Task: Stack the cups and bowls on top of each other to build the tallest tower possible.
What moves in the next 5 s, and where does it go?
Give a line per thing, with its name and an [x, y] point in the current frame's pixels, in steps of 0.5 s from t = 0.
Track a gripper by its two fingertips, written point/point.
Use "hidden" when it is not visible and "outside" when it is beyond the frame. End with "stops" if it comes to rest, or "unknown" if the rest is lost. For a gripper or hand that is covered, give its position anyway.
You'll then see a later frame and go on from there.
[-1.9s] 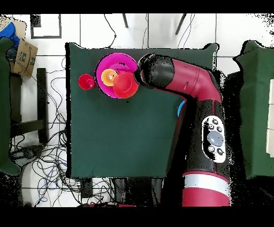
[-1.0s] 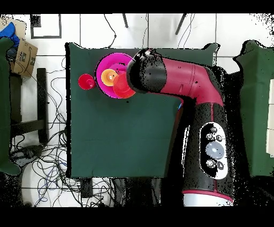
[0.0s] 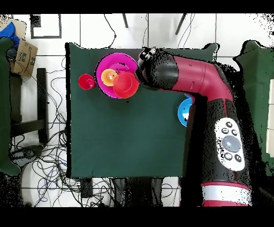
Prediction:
gripper: [155, 54]/[162, 62] [164, 60]/[170, 67] [164, 66]/[171, 72] [158, 71]/[165, 76] [154, 73]/[162, 78] [146, 68]/[154, 74] [131, 62]/[140, 68] [116, 59]/[125, 64] [107, 52]/[117, 57] [112, 39]/[122, 45] [118, 35]/[128, 42]

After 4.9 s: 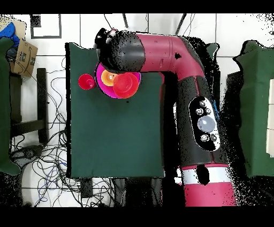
gripper: [117, 36]/[127, 42] [121, 33]/[131, 40] [122, 37]/[132, 43] [125, 46]/[134, 51] [133, 49]/[136, 51] [133, 48]/[133, 48] [127, 43]/[136, 49] [124, 46]/[133, 52] [121, 57]/[130, 63] [119, 67]/[127, 73] [118, 67]/[127, 73]

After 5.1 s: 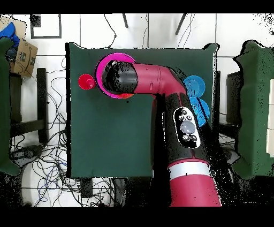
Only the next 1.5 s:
orange-red bowl: [125, 85] [123, 87] [121, 89] [120, 90]
gripper: [118, 66]/[126, 72] [115, 64]/[123, 69] [112, 68]/[120, 73] [117, 72]/[125, 77]

